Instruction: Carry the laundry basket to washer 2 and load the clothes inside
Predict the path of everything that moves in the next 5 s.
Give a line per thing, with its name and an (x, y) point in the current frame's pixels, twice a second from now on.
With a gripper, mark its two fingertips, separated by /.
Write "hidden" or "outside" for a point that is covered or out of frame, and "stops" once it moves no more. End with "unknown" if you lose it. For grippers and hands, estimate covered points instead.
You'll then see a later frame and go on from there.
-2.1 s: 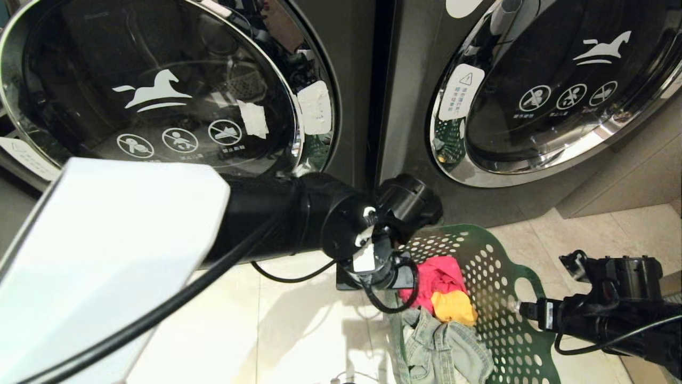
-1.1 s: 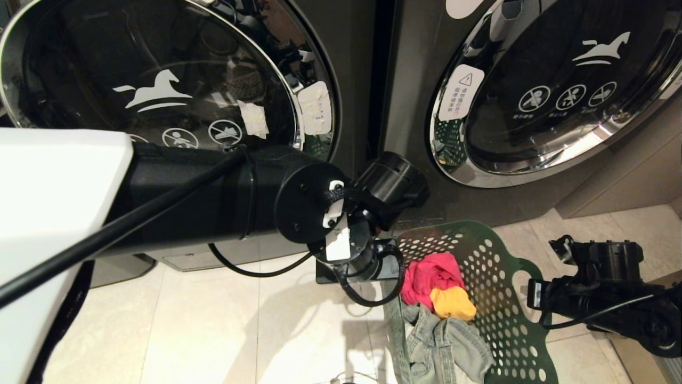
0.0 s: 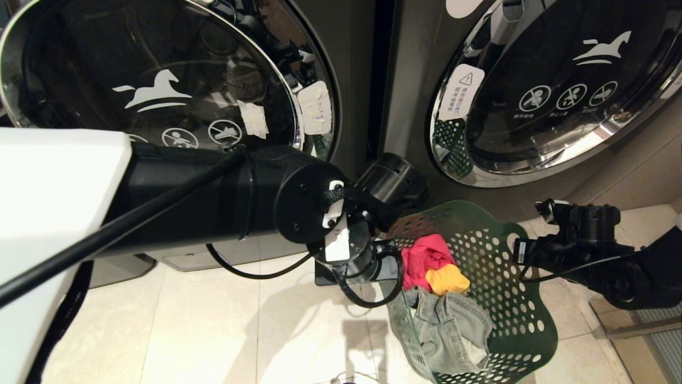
robot's left gripper: (342, 276)/(395, 272) (342, 276)/(395, 273) (341, 277)/(395, 273) (340, 275)/(394, 271) (341, 264)/(352, 263) (235, 265)/(237, 264) (80, 327)/(83, 325) outside outside outside outside
robot's right gripper: (518, 243)/(521, 244) (525, 244)/(529, 244) (524, 247)/(528, 247) (516, 247)/(545, 249) (533, 241)/(581, 243) (573, 264)/(602, 263) (648, 341)/(651, 341) outside outside outside outside

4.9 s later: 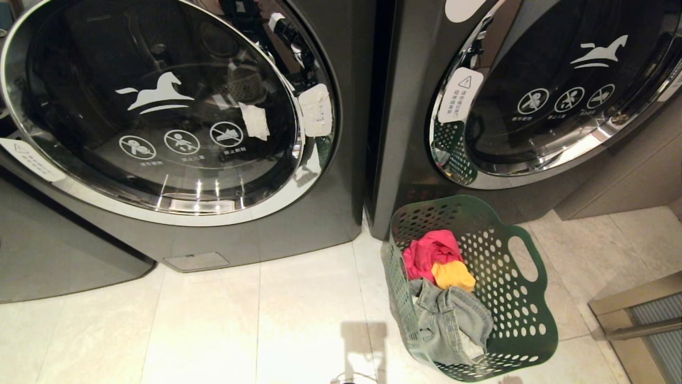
green laundry basket with clothes: (472, 287) (472, 287) (472, 287) (465, 293) (460, 301) (456, 310) (492, 325) (538, 341) stops
round chrome-rimmed washer door: (164, 94) (164, 94) (164, 94) (178, 110) (194, 129) (210, 149) (271, 147) (343, 140) stops

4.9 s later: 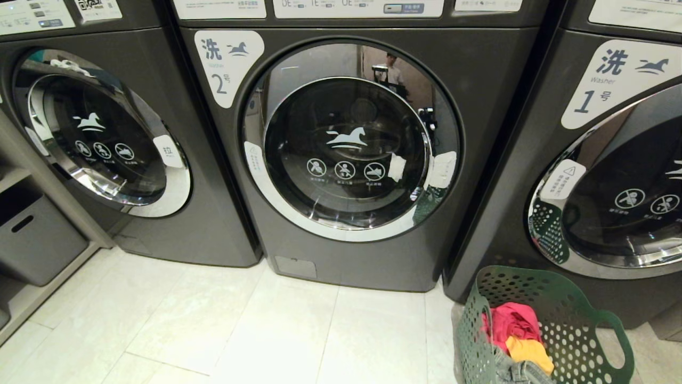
green laundry basket with clothes: (541, 342) (541, 342) (541, 342) (541, 342) (526, 341) (489, 339) (465, 337) (449, 336) (425, 333) (395, 330) (384, 329)
round chrome-rimmed washer door: (347, 140) (347, 140) (347, 140) (347, 140) (332, 141) (294, 142) (261, 142) (240, 142) (201, 149) (145, 162) (121, 167)

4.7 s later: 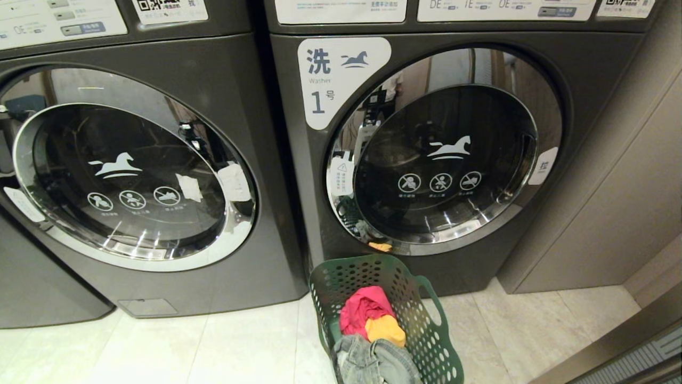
round chrome-rimmed washer door: (121, 167) (121, 167) (121, 167) (121, 167) (121, 167) (127, 173) (140, 186) (146, 191) stops
robot's left gripper: outside outside outside outside outside outside outside outside outside (81, 224)/(99, 226) (168, 221)/(203, 219)

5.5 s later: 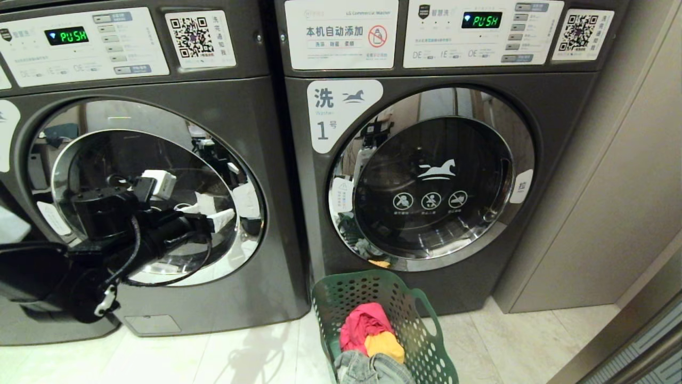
robot's left gripper: (198, 209)/(232, 213) (209, 211)/(240, 218) (207, 201)/(239, 207) (214, 199)/(244, 205) (220, 202)/(248, 209) (224, 200)/(252, 207) (232, 202)/(257, 210) (222, 202)/(247, 209) (227, 203)/(246, 214) stops

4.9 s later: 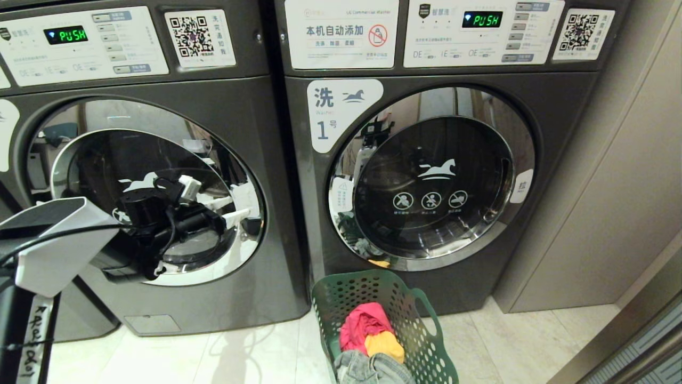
robot's left gripper: (229, 201)/(248, 212) (235, 202)/(253, 213) (241, 201)/(259, 212) (247, 202)/(263, 215) (250, 203)/(264, 218) (254, 208)/(265, 226) (253, 209)/(264, 226) (258, 209)/(267, 226) (260, 204)/(269, 221) (265, 205)/(272, 224) (267, 210)/(272, 230)

